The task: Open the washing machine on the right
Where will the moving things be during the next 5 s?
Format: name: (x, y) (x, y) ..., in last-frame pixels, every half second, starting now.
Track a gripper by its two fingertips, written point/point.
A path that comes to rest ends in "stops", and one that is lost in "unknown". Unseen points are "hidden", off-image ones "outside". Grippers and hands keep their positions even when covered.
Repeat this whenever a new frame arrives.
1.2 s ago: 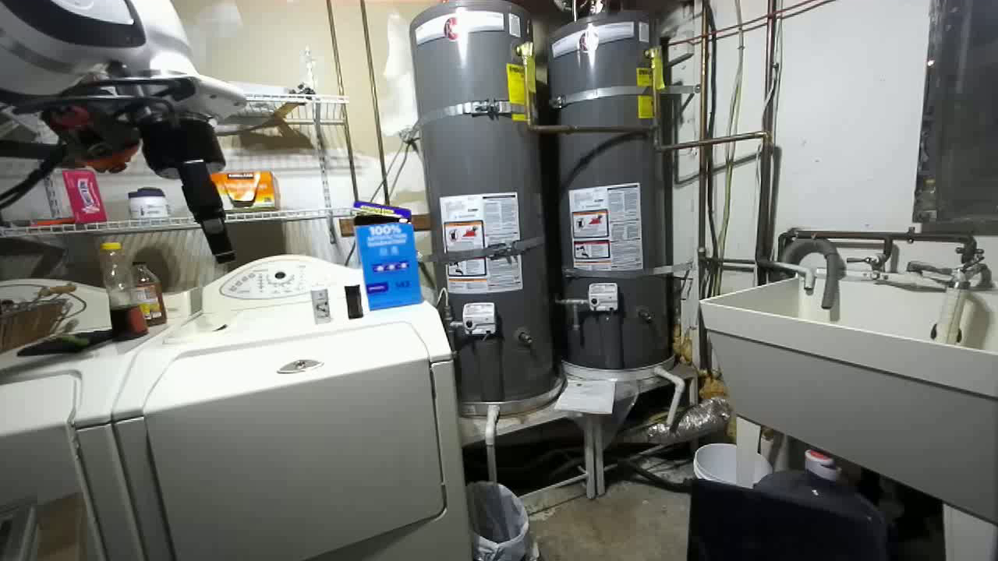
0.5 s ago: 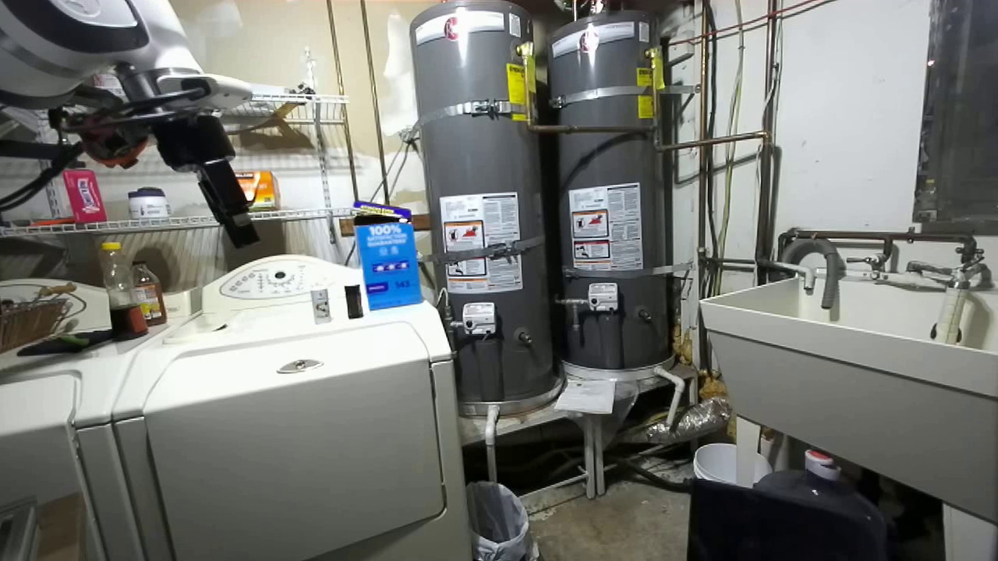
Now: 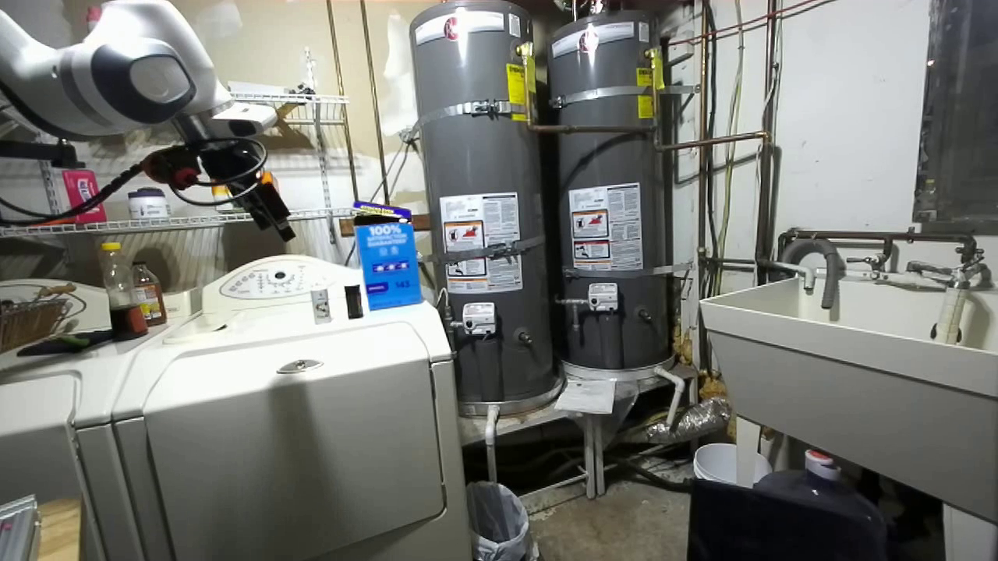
gripper: (289, 238)/(267, 227) (259, 242)/(230, 225) (252, 242)/(221, 222) (237, 292)/(202, 276) (294, 289)/(253, 288) (293, 291)/(251, 291) (287, 299)/(244, 305) (275, 321)/(235, 325) (278, 337)/(239, 341) (286, 335)/(248, 339) (283, 344)/(245, 346)

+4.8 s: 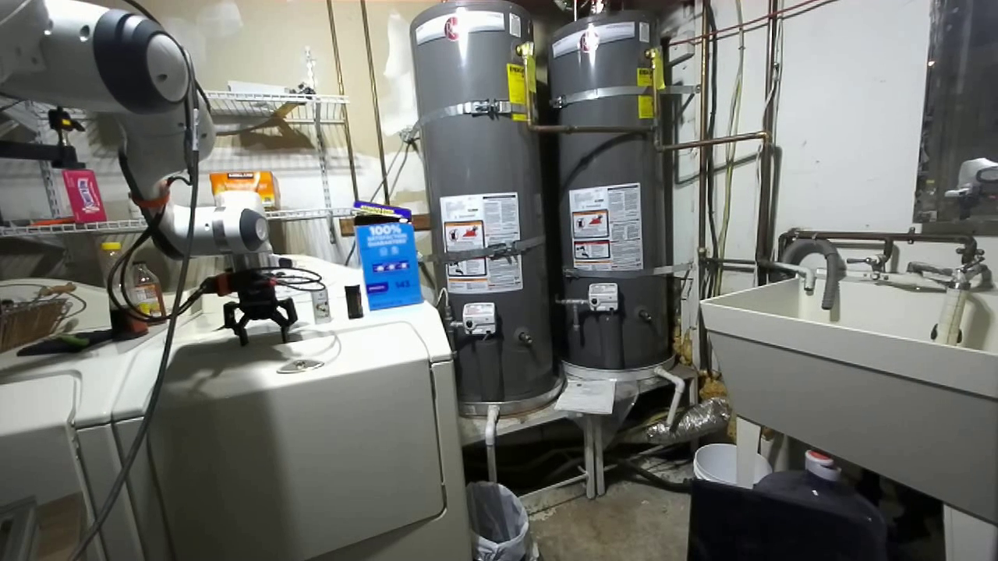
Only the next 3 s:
white washing machine door: (296, 439) (293, 447) (290, 455) (319, 472) (387, 471) (485, 479) (527, 477)
gripper: (285, 340)/(247, 343) (269, 355)/(230, 354) (264, 373)/(225, 372) (257, 387)/(219, 398) (261, 358)/(234, 370) (261, 326)/(235, 335) (262, 359)/(247, 372)

